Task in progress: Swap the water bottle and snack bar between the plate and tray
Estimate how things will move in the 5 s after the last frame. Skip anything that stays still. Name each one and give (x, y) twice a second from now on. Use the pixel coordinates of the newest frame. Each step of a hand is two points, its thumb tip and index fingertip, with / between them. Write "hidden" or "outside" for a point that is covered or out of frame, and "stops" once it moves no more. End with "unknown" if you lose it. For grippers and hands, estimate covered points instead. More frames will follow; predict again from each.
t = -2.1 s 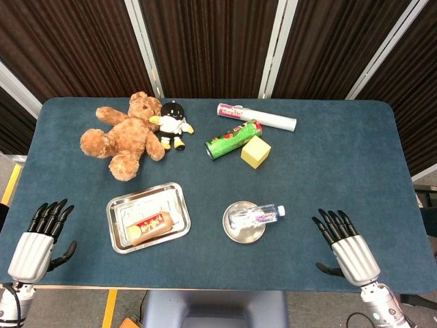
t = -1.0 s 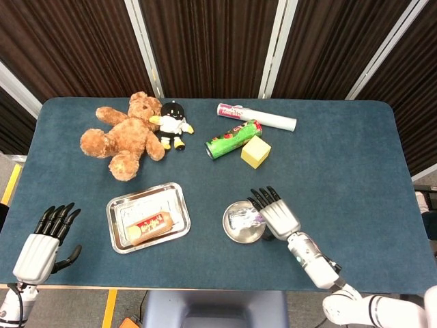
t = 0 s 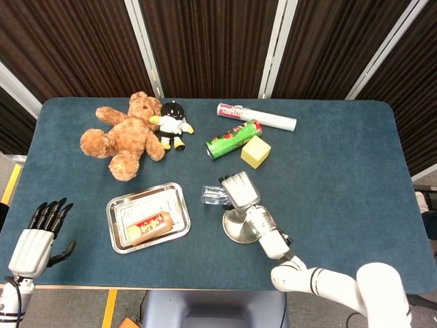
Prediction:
clear water bottle: (228, 197) (215, 187) stops
brown bottle with red label: (151, 227) (151, 227) (151, 227) (151, 227) (151, 227) (153, 227) (177, 235) (214, 249) (216, 254) stops
left robot hand: (74, 241)/(72, 204) (73, 239)/(71, 203) (91, 246)/(93, 210) (124, 248)/(132, 214) (145, 242)/(155, 209) (152, 241)/(160, 211) (174, 249)/(184, 221) (208, 263)/(221, 235) (211, 264)/(227, 234) (208, 243)/(223, 210) (206, 209)/(220, 177)
right robot hand: (225, 208)/(220, 180) (209, 201)/(201, 169) (239, 220)/(233, 178) (295, 249)/(293, 203) (303, 258)/(301, 210) (304, 257)/(303, 209) (305, 256)/(304, 208) (306, 257)/(305, 208) (308, 256)/(308, 206) (308, 259)/(305, 210) (309, 252)/(309, 204)

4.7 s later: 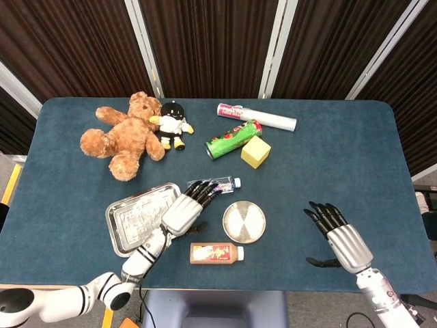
clear water bottle: (214, 187) (214, 187) (212, 186) (202, 190) (171, 204) (156, 218) stops
left robot hand: (206, 223)/(221, 191) (206, 199)/(218, 167) (203, 197)/(211, 174) (191, 202)/(199, 179) (162, 217)/(168, 194) (145, 229)/(151, 199) (116, 237)/(123, 202) (89, 243)/(92, 207) (76, 246)/(76, 210) (75, 245)/(74, 209) (73, 245)/(72, 208)
right robot hand: (307, 259)/(305, 210) (311, 248)/(313, 200) (311, 251)/(312, 203) (309, 256)/(307, 208) (305, 263)/(302, 214) (303, 266)/(299, 217) (285, 269)/(275, 222) (245, 273)/(233, 232) (216, 272)/(204, 241) (209, 272)/(199, 244) (204, 272)/(196, 245)

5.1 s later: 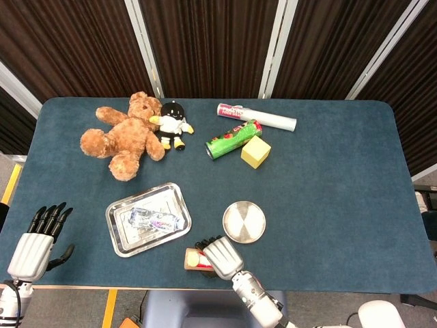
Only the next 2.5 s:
brown bottle with red label: (210, 261) (229, 221) (247, 216) stops
right robot hand: (203, 272)/(196, 245) (222, 233)/(216, 205) (238, 226)/(234, 200) (241, 232)/(233, 197) (280, 244)/(276, 202) (318, 253)/(320, 208)

